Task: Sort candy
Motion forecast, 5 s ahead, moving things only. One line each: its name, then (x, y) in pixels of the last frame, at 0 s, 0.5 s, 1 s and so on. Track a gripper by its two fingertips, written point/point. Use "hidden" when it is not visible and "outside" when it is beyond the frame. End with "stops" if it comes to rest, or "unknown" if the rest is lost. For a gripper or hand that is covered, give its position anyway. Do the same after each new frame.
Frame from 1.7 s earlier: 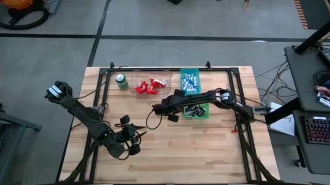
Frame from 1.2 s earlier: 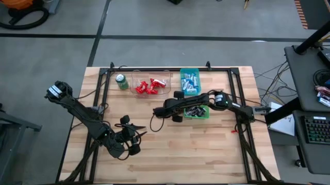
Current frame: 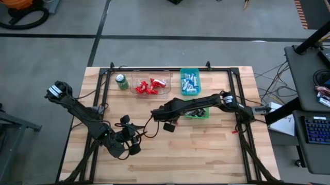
red wrapped candy: (174, 121) (174, 121) (168, 110) (160, 96) (153, 83) stops
robot's left gripper: (146, 128)/(147, 132) (146, 128)/(147, 132) (146, 128)/(147, 132) (146, 128)/(147, 132) (145, 131)/(146, 135) (144, 130)/(146, 134) (143, 126)/(145, 130) (147, 128)/(147, 131) (148, 122)/(148, 124) (133, 108)/(134, 110) (126, 105)/(126, 107)
robot's right gripper: (173, 116)/(174, 114) (173, 118)/(175, 114) (170, 116)/(170, 115) (165, 117)/(165, 117) (150, 87)/(150, 87) (154, 80)/(155, 79) (154, 90)/(156, 85) (170, 106)/(171, 101) (186, 106)/(186, 101) (196, 105)/(197, 101) (204, 105)/(204, 101)

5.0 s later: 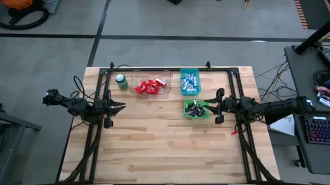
robot's left gripper: (126, 105)/(126, 107) (128, 108)/(128, 110) (130, 109)/(130, 110) (132, 110)/(132, 111) stops
robot's right gripper: (204, 105)/(204, 101) (207, 104)/(207, 101) (208, 107)/(208, 104) (207, 108)/(207, 105) (207, 108)/(207, 105) (207, 108)/(207, 105) (208, 107)/(208, 105) (208, 107)/(208, 105) (208, 112)/(208, 110) stops

